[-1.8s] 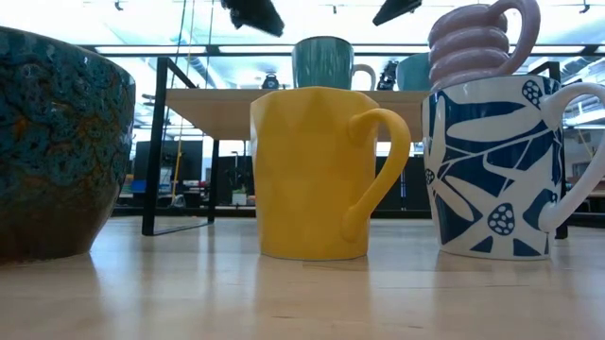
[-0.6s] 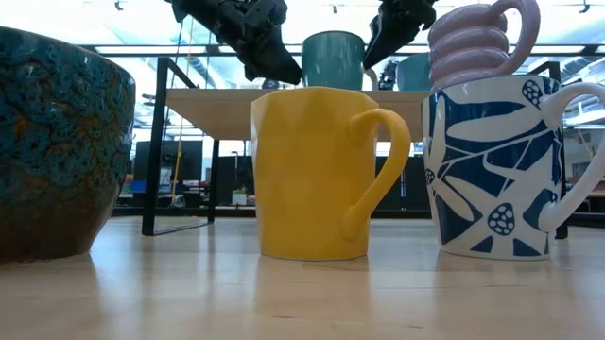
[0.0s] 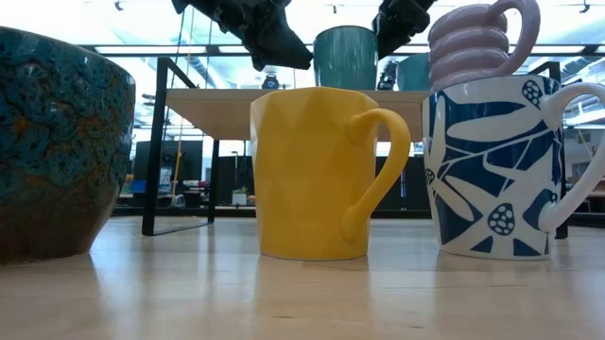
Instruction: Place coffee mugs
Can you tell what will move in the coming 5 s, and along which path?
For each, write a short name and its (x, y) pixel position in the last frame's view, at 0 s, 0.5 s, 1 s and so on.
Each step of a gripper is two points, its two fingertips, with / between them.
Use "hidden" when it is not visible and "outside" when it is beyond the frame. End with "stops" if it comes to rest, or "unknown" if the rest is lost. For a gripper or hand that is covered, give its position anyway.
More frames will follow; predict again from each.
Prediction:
dark green mug: (345, 59) (345, 59) (346, 59) (352, 60) (362, 63) (364, 65) (364, 65) (364, 65) (365, 65) stops
robot's left gripper: (311, 65)/(312, 58) (298, 66)/(297, 58) (310, 99)/(315, 86) (327, 109)/(335, 97) (329, 107)/(339, 98) (331, 104)/(340, 92) (333, 101)/(342, 89) (332, 102)/(338, 88) (334, 100)/(339, 86) (338, 94)/(343, 80) (340, 92)/(344, 76)
robot's right gripper: (361, 66)/(360, 66) (372, 44)/(370, 45) (377, 37)/(375, 39) (378, 36)/(375, 39) (378, 39)/(375, 42) (377, 39)/(375, 42) (387, 11)/(384, 16) (400, 49)/(399, 53) (396, 79)/(394, 83) (390, 77)/(388, 82) (377, 73)/(376, 78)

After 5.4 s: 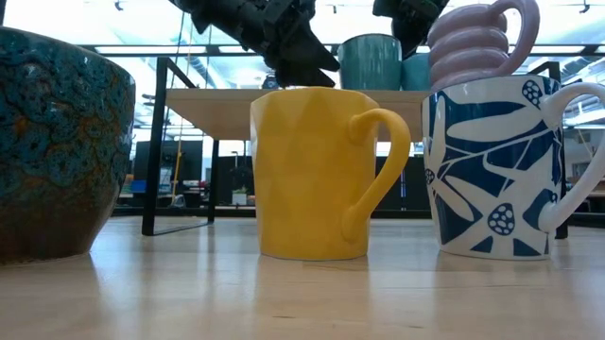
robot's left gripper: (335, 85)/(338, 69) (301, 78)/(300, 59) (265, 53)/(249, 29) (282, 88)/(285, 75) (292, 127)/(300, 115) (314, 134)/(323, 123) (287, 157)/(301, 146) (285, 177)/(300, 168) (290, 184)/(302, 177) (299, 180)/(301, 179) (300, 178)/(300, 178)
robot's right gripper: (380, 70)/(379, 74) (398, 46)/(397, 52) (406, 34)/(404, 40) (403, 24)/(401, 31) (410, 24)/(409, 30) (436, 12)/(434, 20) (442, 17)/(440, 24) (436, 13)/(435, 20) (433, 10)/(432, 17) stops

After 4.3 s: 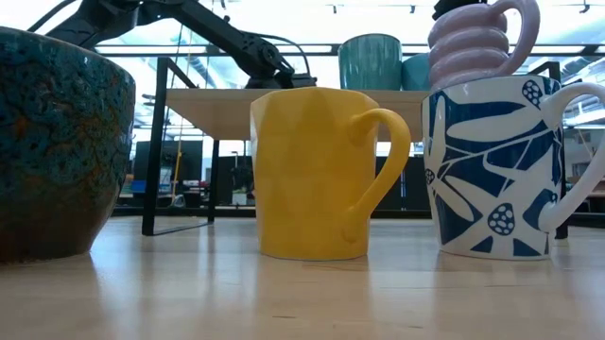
lavender mug: hidden hidden hidden hidden hidden (292, 72) (300, 63) (304, 71) (306, 74) (307, 75) (311, 69)
robot's left gripper: (297, 181)/(303, 178) (300, 180)/(300, 180) (304, 156)/(304, 156) (292, 115)/(292, 115) (278, 104)/(278, 104) (282, 84)/(283, 83) (288, 76)/(288, 76) (291, 85)/(291, 85) (292, 86)/(294, 85) (292, 85)/(298, 82) (293, 81)/(300, 75)
robot's right gripper: (433, 10)/(432, 17) (433, 9)/(431, 17) (433, 9)/(431, 17) (433, 9)/(431, 16) outside/(423, 5) stops

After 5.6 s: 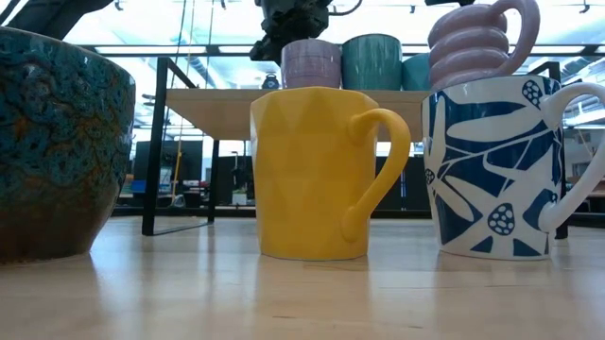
robot's left gripper: (297, 82)/(302, 77) (314, 78)/(317, 74) (315, 77)/(318, 74) (314, 78)/(316, 76) (312, 80)/(313, 79) stops

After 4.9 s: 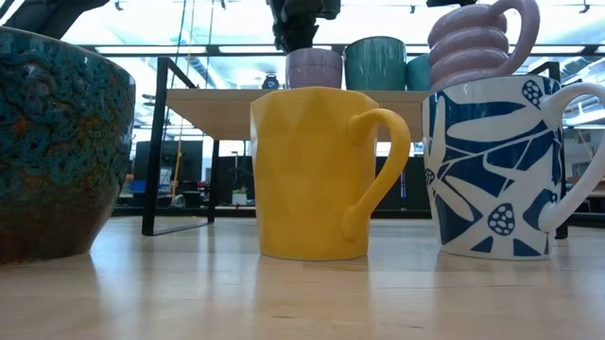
robot's left gripper: (310, 80)/(311, 80) (313, 80)/(314, 79) (313, 80)/(315, 78) (309, 64)/(312, 60) outside outside outside (277, 3)/outside outside outside outside
robot's right gripper: outside/(426, 3) outside/(426, 3) outside/(426, 3) outside/(426, 3) outside outside outside outside outside/(440, 15) (474, 40)/(461, 65) (444, 22)/(445, 60)

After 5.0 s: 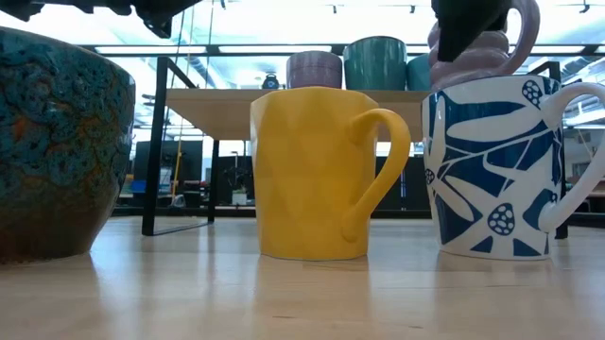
blue and white floral mug: (499, 166) (499, 166) (499, 166) (499, 166) (501, 165) (498, 143) (455, 51) (395, 17) (366, 28) (357, 37) (349, 44)
robot's left gripper: outside (197, 8)/outside (200, 16)/(193, 5) (199, 21)/(192, 10) (199, 22)/(191, 11) (199, 22)/(191, 11) (199, 24)/(191, 13) (198, 26)/(190, 15) (198, 28)/(190, 18) (203, 22)/(195, 10) (231, 36)/(226, 22)
robot's right gripper: (444, 22)/(445, 60) outside (423, 15)/(426, 50) (491, 73)/(480, 90) (502, 123)/(494, 128) (523, 98)/(522, 99) outside outside outside (350, 12)/(351, 14) (346, 20)/(347, 22)

